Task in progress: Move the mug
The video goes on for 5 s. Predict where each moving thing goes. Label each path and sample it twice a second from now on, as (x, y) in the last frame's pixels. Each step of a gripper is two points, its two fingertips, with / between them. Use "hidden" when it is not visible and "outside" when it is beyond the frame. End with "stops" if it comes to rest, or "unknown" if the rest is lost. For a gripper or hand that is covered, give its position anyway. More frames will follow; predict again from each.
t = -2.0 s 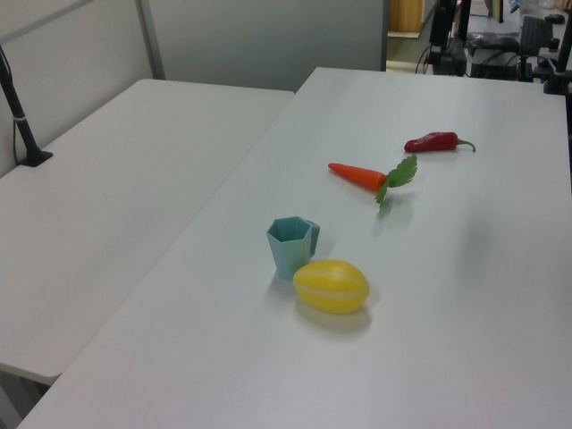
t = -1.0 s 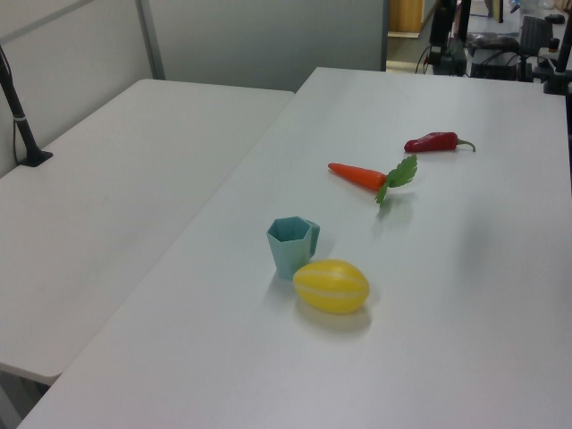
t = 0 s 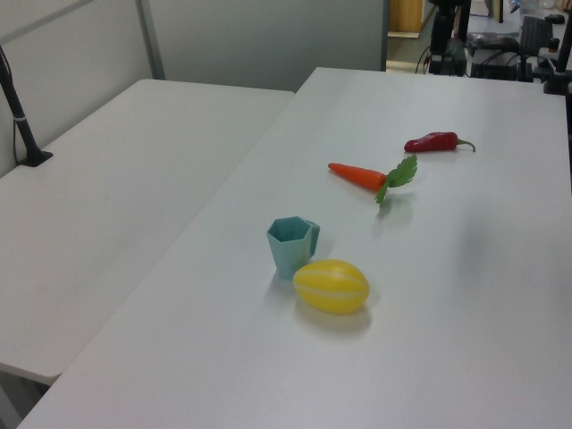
teal hexagonal mug: (292, 247) (292, 247) (292, 247) (292, 247) (292, 247) (292, 247) (292, 247) (292, 247) (292, 247) (289, 248) (289, 225)
gripper: (438, 63)/(433, 78) (437, 65)/(434, 81) (427, 84)/(433, 101) (391, 101)/(406, 118) (359, 138)/(376, 159) (337, 179)/(353, 201) (324, 208)/(336, 226) (314, 220)/(324, 236) (308, 231)/(316, 243) (307, 233)/(312, 241) (303, 219)/(307, 227)

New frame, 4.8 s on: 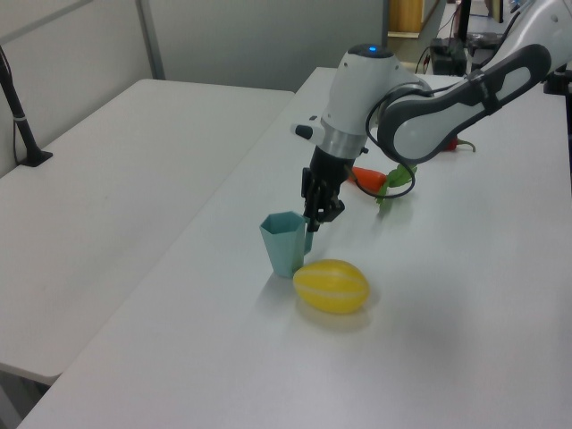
teal hexagonal mug: (286, 243) (296, 185) (347, 130) (411, 98) (444, 119) (454, 147) (442, 163) (434, 169) stops
gripper: (305, 230)/(310, 239) (311, 178)/(316, 186) (368, 116)/(370, 123) (434, 91)/(435, 97) (480, 104)/(479, 111) (483, 132)/(481, 139) (468, 156)/(465, 163) (461, 166)/(457, 173) (466, 164)/(460, 178) (478, 148)/(464, 172) (471, 103)/(453, 123)

